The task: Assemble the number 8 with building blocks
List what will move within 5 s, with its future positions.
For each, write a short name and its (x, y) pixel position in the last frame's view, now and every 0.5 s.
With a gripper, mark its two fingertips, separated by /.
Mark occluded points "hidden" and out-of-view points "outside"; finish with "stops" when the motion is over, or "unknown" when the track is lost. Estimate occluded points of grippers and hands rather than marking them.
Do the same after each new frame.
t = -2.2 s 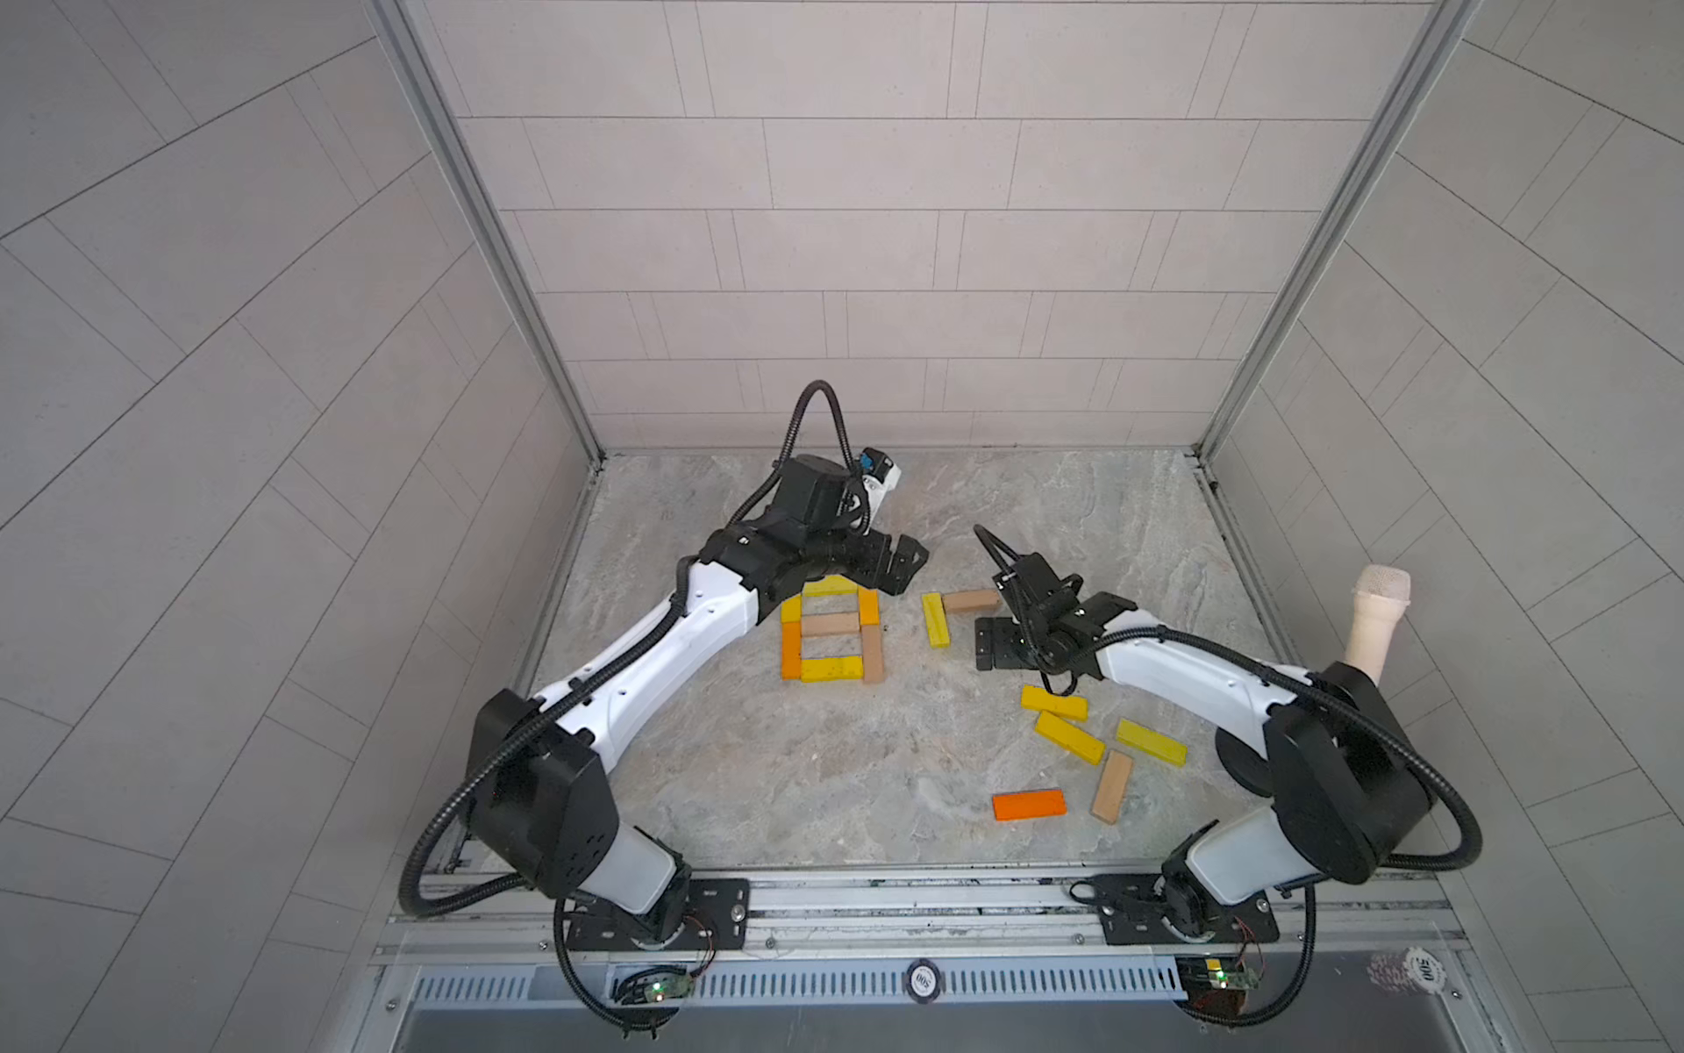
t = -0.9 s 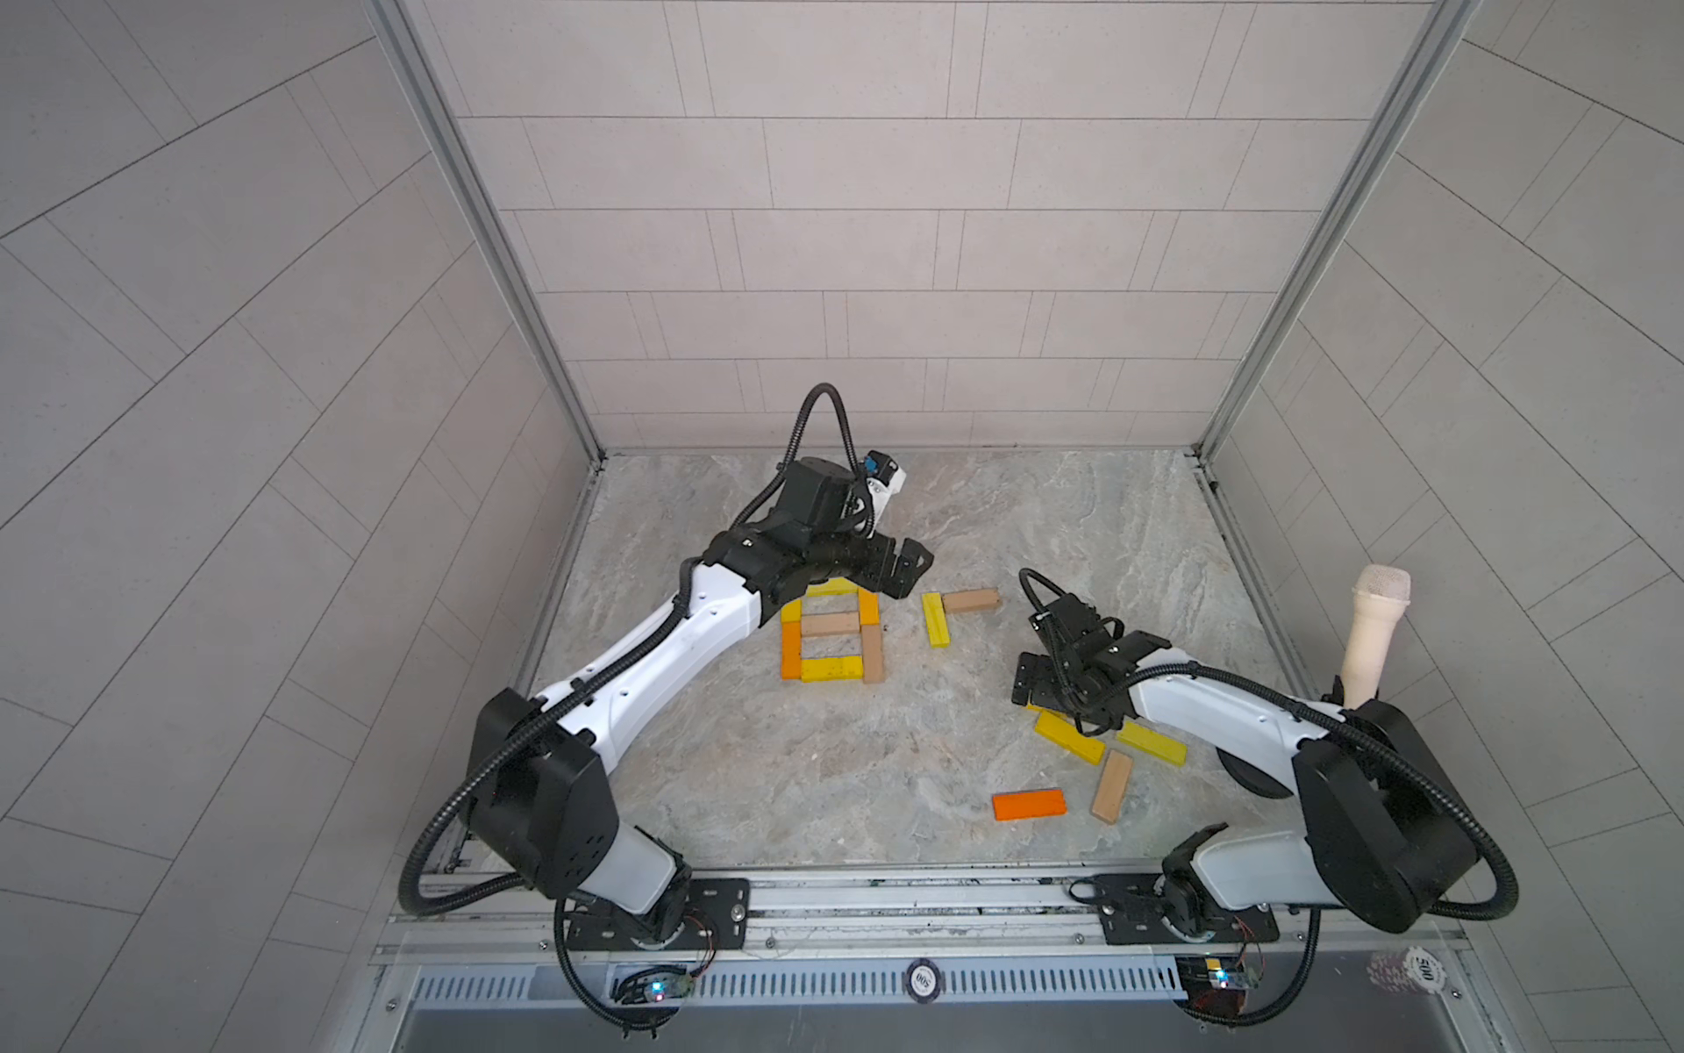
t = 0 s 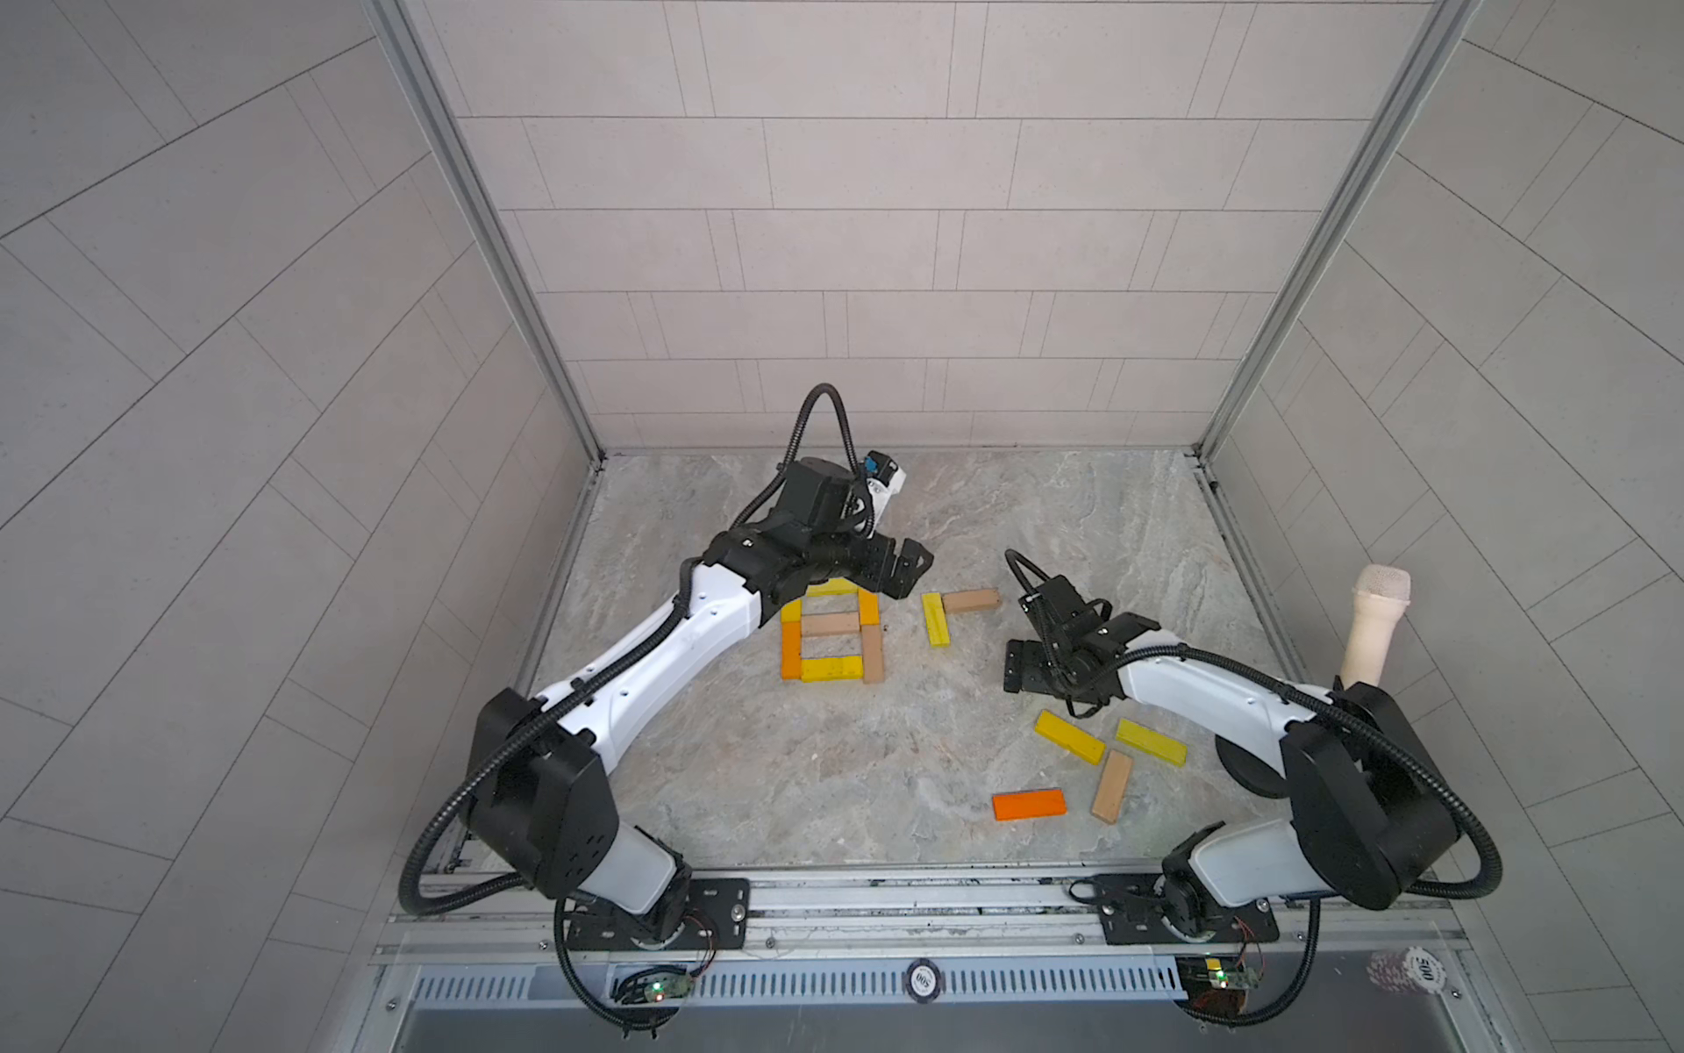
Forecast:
right gripper: (1008, 648)/(1005, 687) (971, 616)/(974, 655) (958, 600)/(960, 637) (958, 592)/(960, 629) (956, 601)/(959, 640) (947, 613)/(952, 650) (947, 611)/(952, 651) (947, 613)/(950, 653) (947, 613)/(950, 655) (950, 612)/(953, 655) (978, 634)/(981, 680)

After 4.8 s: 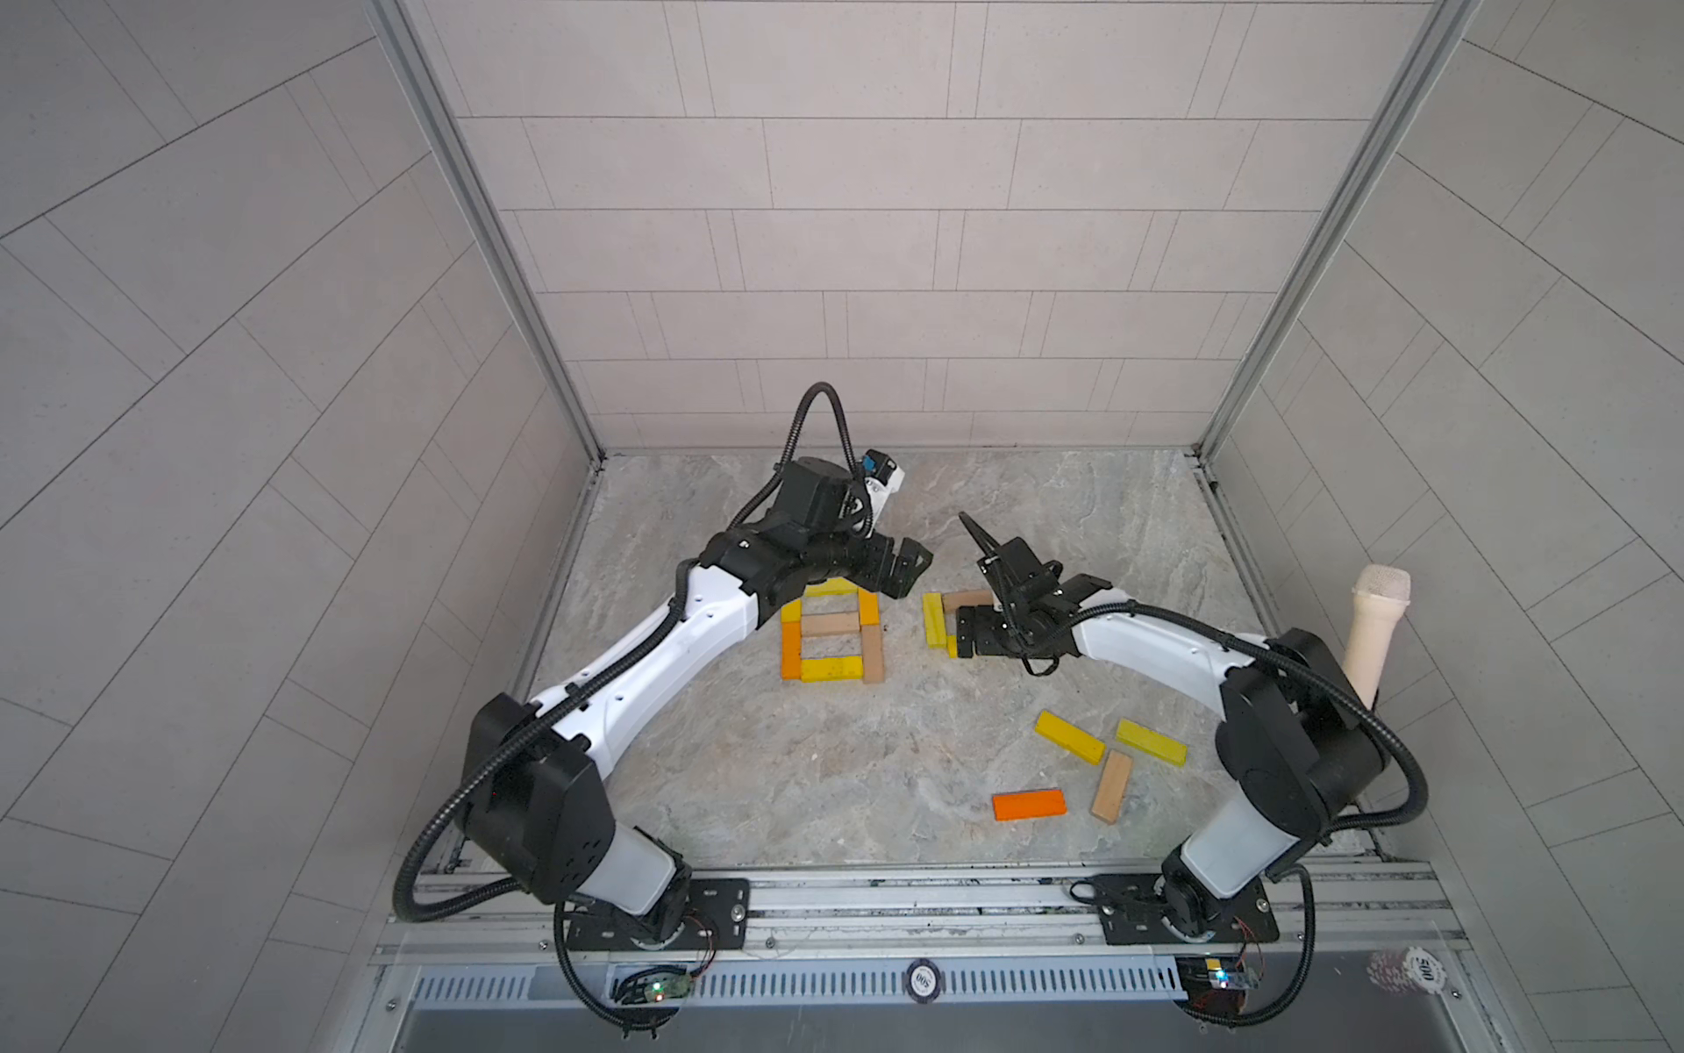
right gripper: (955, 611)/(958, 655) (1013, 669)/(1016, 716) (1040, 698)/(1043, 747) (1045, 711)/(1050, 761) (1043, 711)/(1050, 760) (1039, 712)/(1048, 760) (1037, 714)/(1047, 762) stops

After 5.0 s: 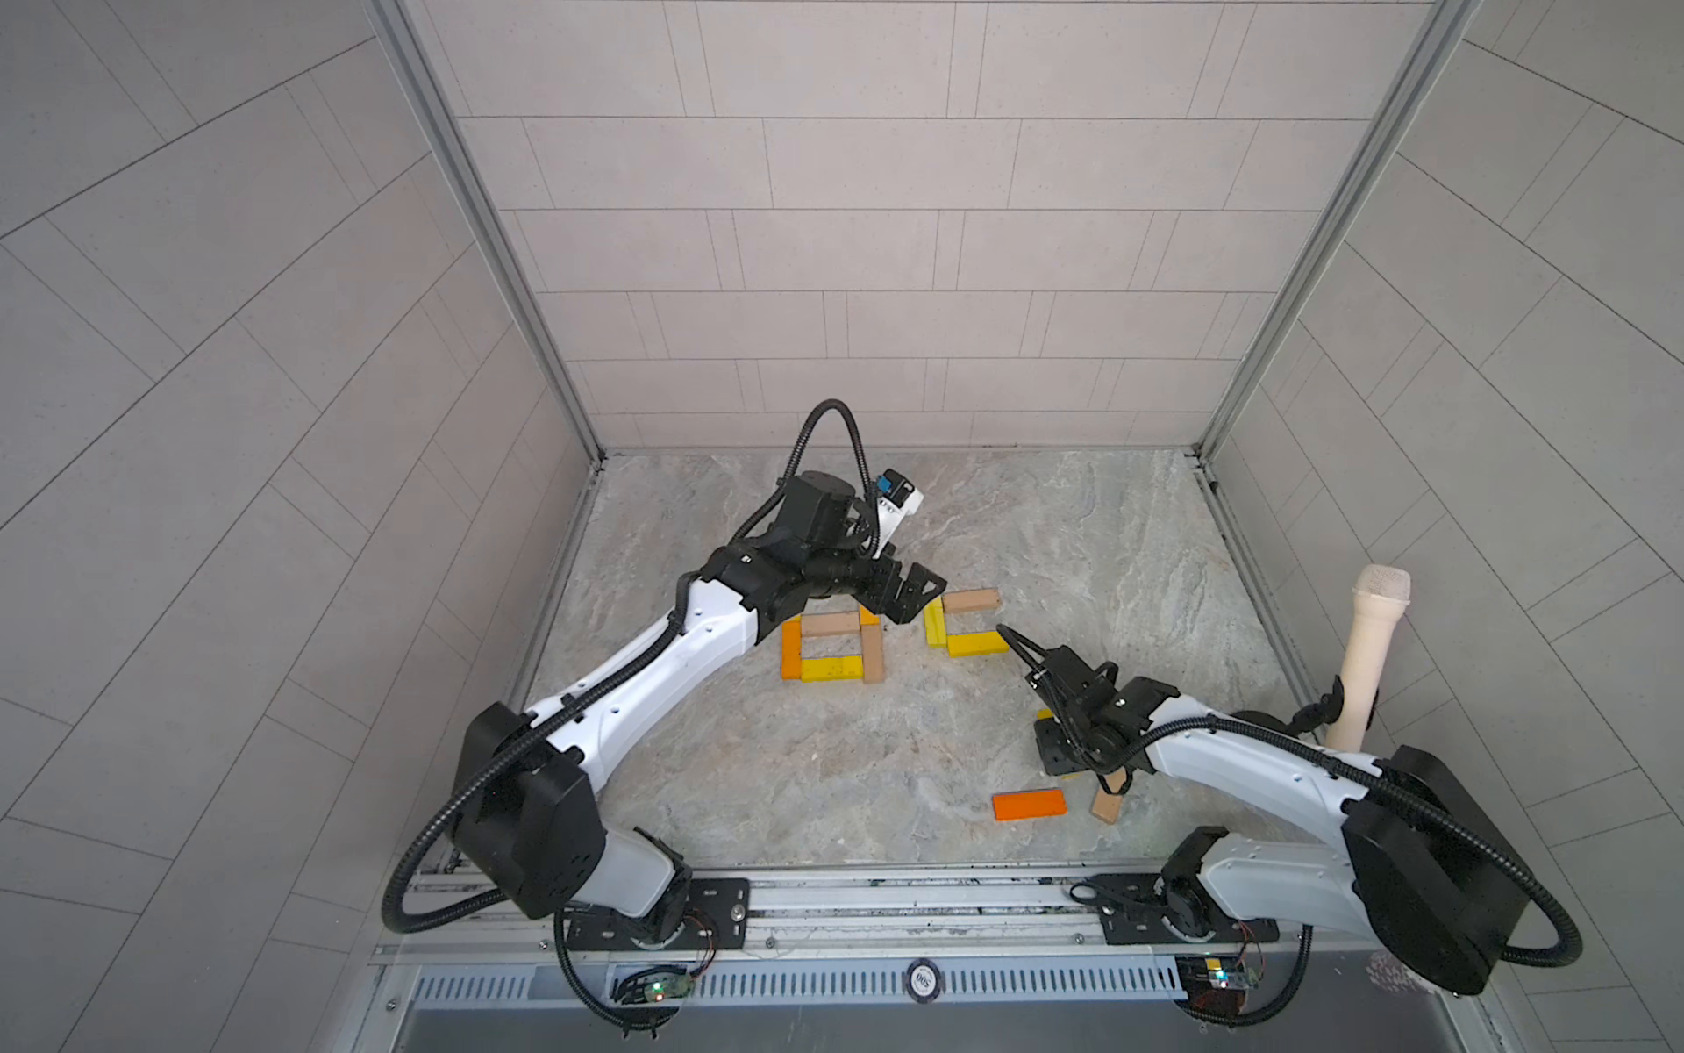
yellow block: (1055, 740) hidden hidden (929, 695) (931, 695) (936, 691) (939, 686) stops
left gripper: (947, 582)/(908, 621) (938, 572)/(900, 614) (916, 548)/(880, 590) (903, 532)/(866, 574) stops
right gripper: (1037, 727)/(1047, 771) (995, 702)/(1006, 747) (934, 686)/(940, 725) (936, 700)/(909, 715) (945, 705)/(907, 711) (954, 701)/(912, 704) (957, 696)/(915, 699) (958, 692)/(916, 694) stops

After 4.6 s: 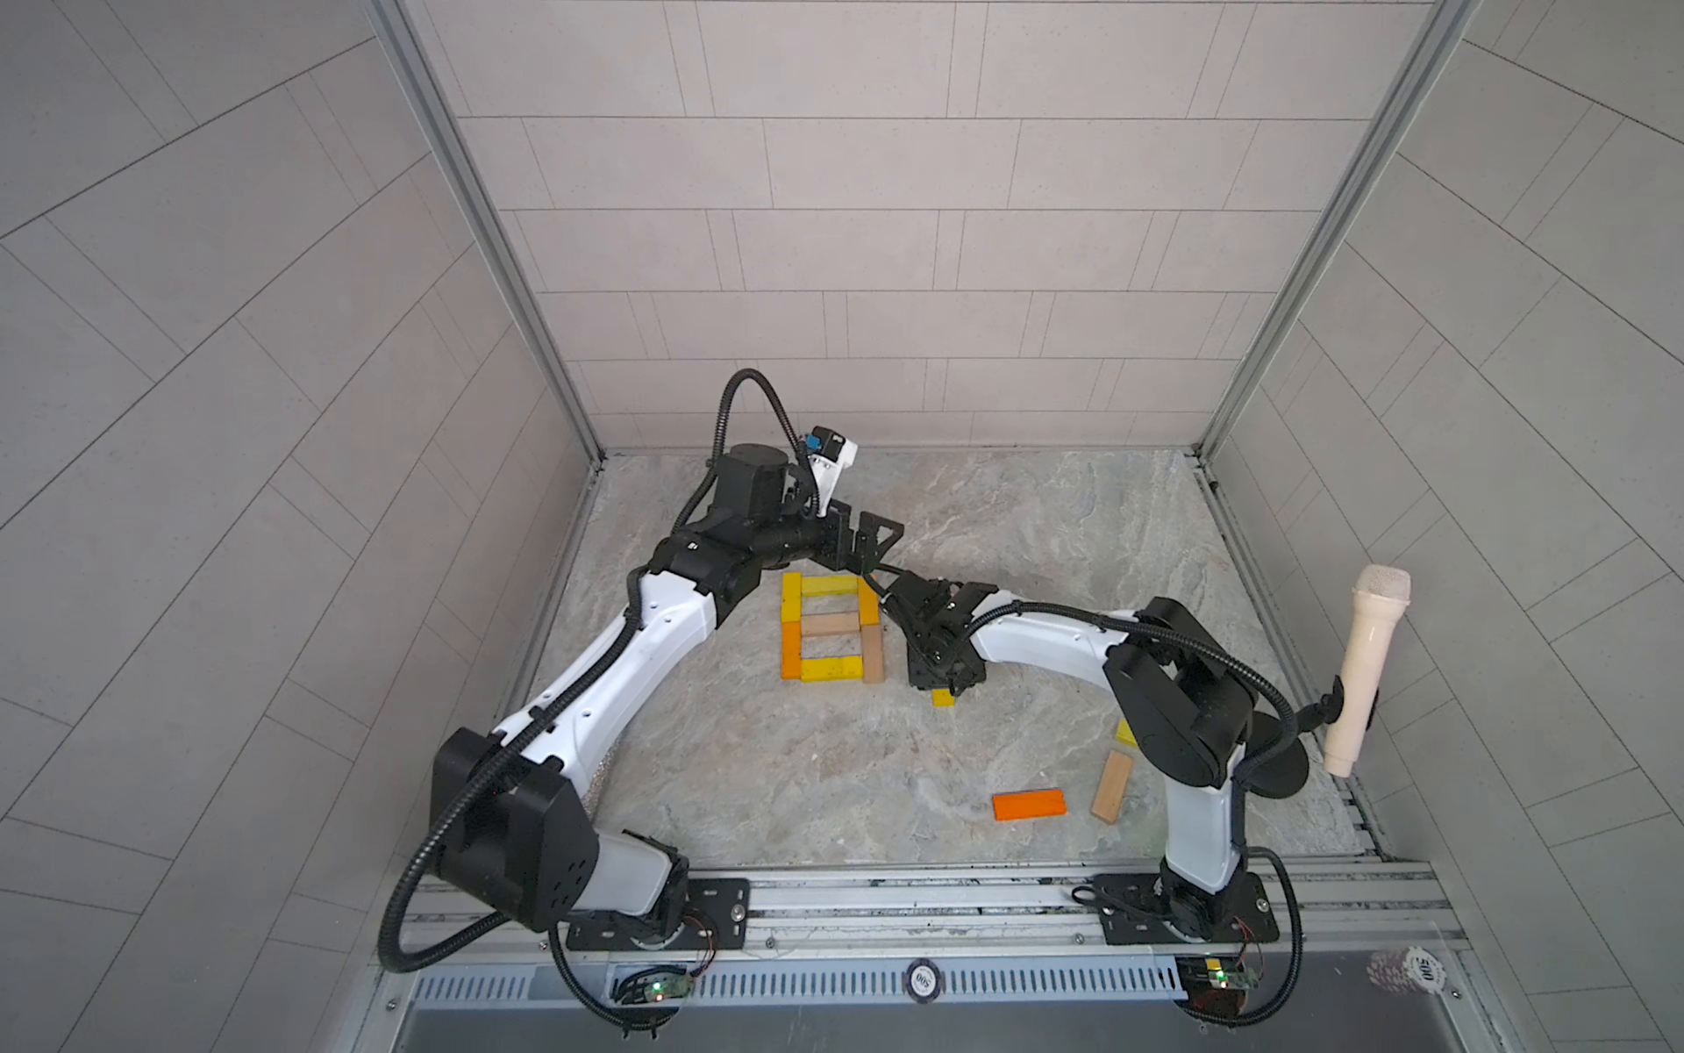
left gripper: (902, 526)/(866, 569) (902, 526)/(865, 570) (902, 526)/(863, 571) (934, 612)/(892, 658) (973, 720)/(927, 767) (1015, 789)/(968, 836) (1039, 807)/(995, 847) (1058, 822)/(1016, 856) stops
right gripper: (958, 684)/(918, 684) (961, 680)/(918, 681) (965, 675)/(918, 677) (991, 675)/(969, 698) (1023, 676)/(1032, 725) (1055, 688)/(1076, 749) (1068, 698)/(1088, 758) (1082, 705)/(1100, 766) (1098, 704)/(1113, 764) stops

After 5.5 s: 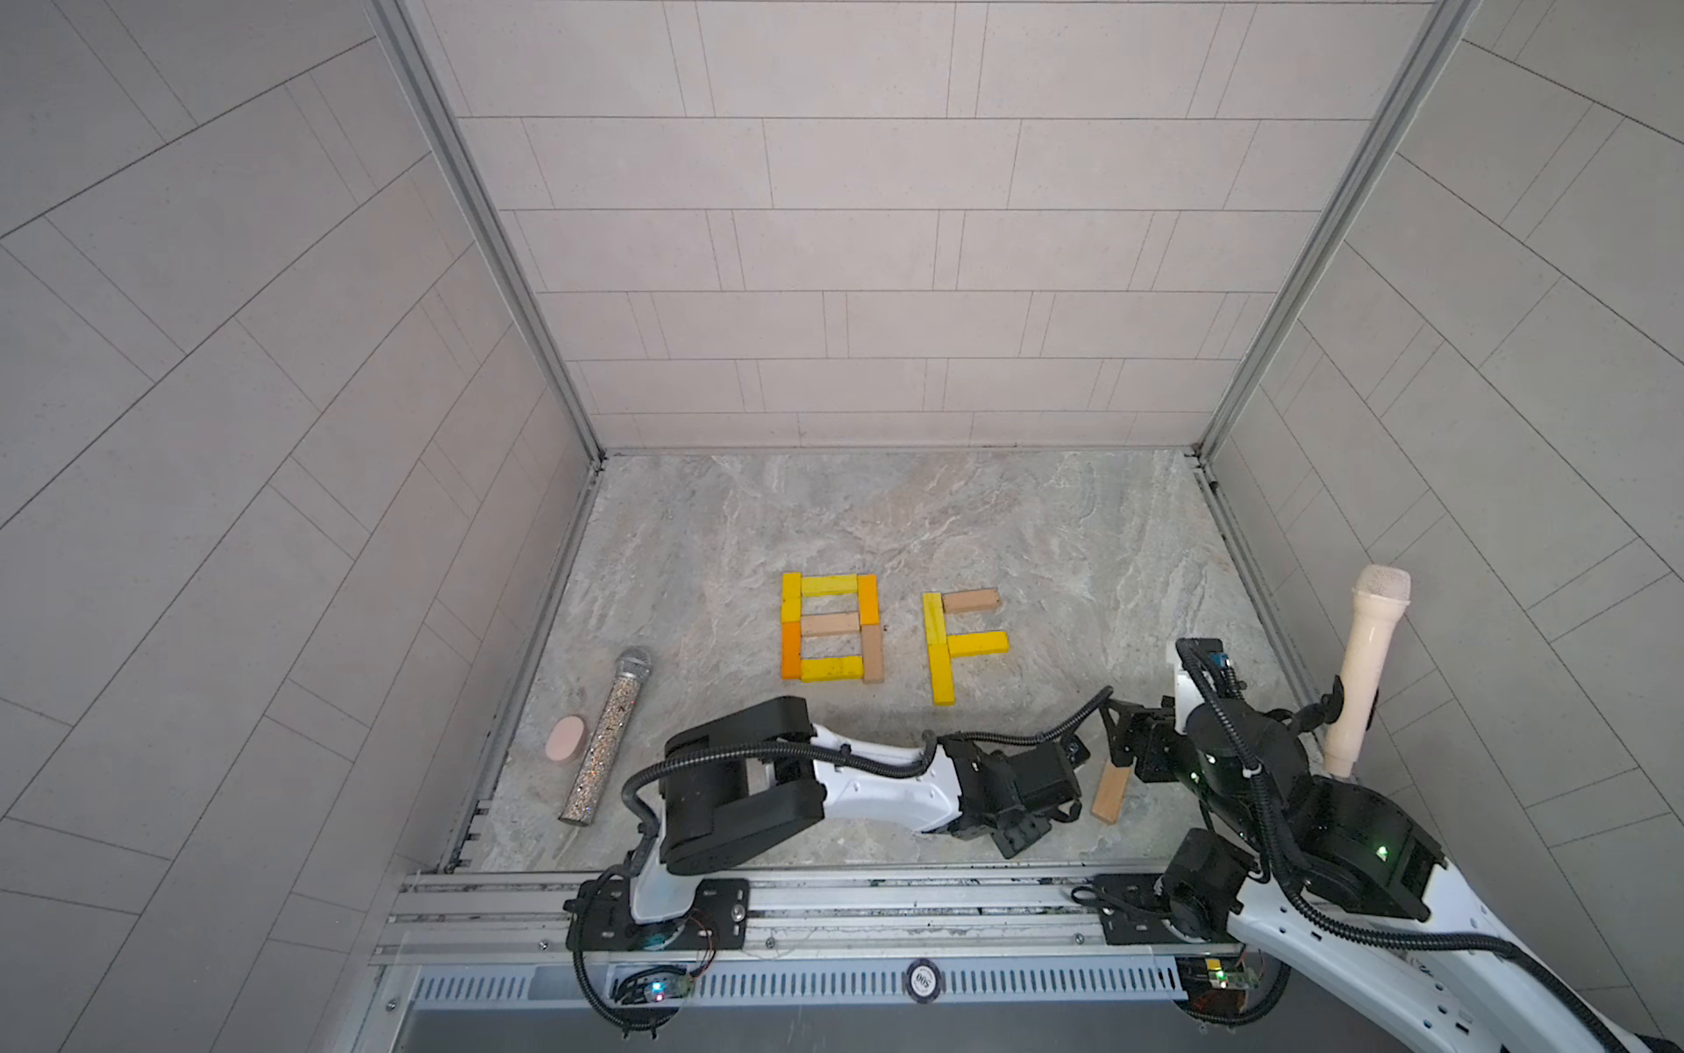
left gripper: (1050, 824)/(1008, 853) (1041, 814)/(1005, 842) (1037, 791)/(1005, 810) (1032, 782)/(998, 796) (1022, 760)/(987, 770) (991, 747)/(964, 781) (959, 735)/(940, 794) (896, 724)/(878, 796) (886, 741)/(863, 814) (911, 752)/(885, 823) (923, 755)/(897, 824)
right gripper: (1105, 703)/(1118, 763) (1105, 700)/(1121, 763) (1105, 698)/(1121, 763) (1108, 698)/(1121, 763) (1100, 703)/(1116, 763) (1079, 710)/(1097, 767) (1056, 717)/(1076, 770) (1023, 730)/(1042, 783) (991, 737)/(1003, 790) (982, 735)/(990, 782) (994, 727)/(999, 770)

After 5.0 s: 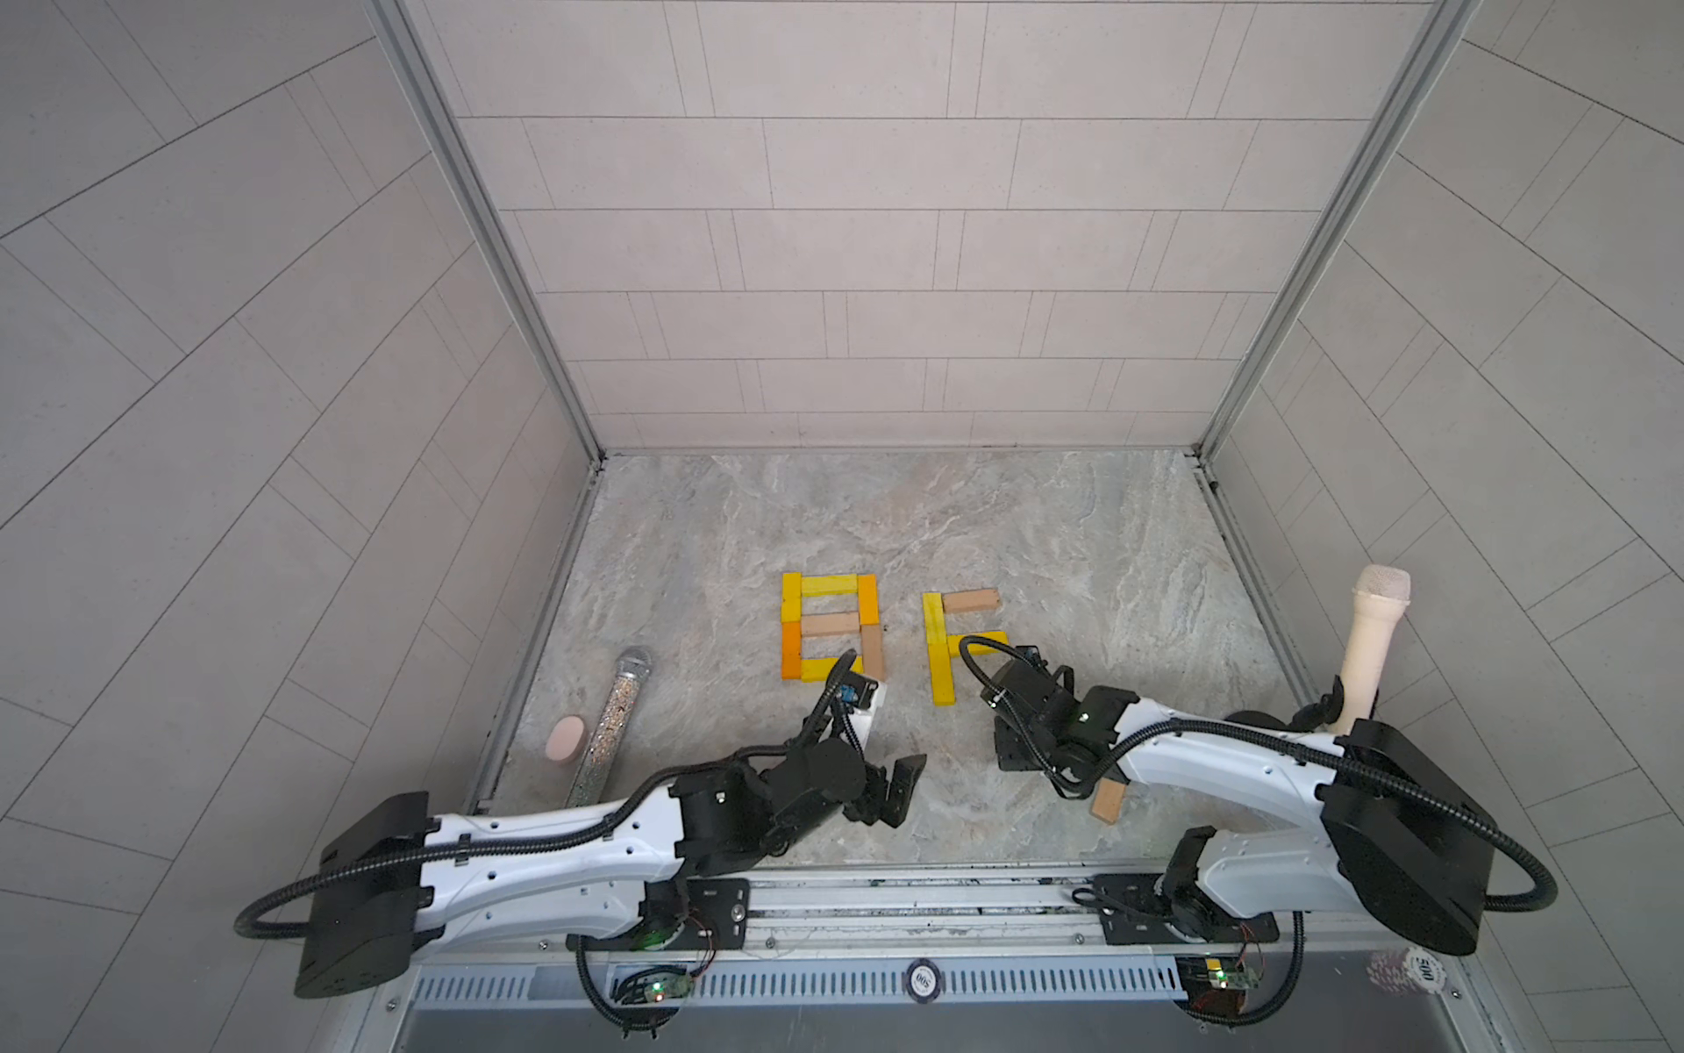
orange block: hidden hidden (1050, 698) (1030, 654) (1025, 632) (1026, 621) (1029, 639) (1021, 632) (1018, 627) stops
left gripper: (924, 756)/(897, 824) (929, 753)/(900, 821) (931, 753)/(902, 821) (945, 753)/(916, 819) stops
right gripper: (995, 727)/(1000, 769) (1010, 709)/(1015, 753) (1037, 674)/(1042, 716) (1023, 629)/(1026, 667) (1015, 606)/(1020, 643) (1010, 595)/(1018, 632) (1013, 610)/(1021, 647) (1008, 603)/(1013, 640) (1004, 597)/(1010, 635) stops

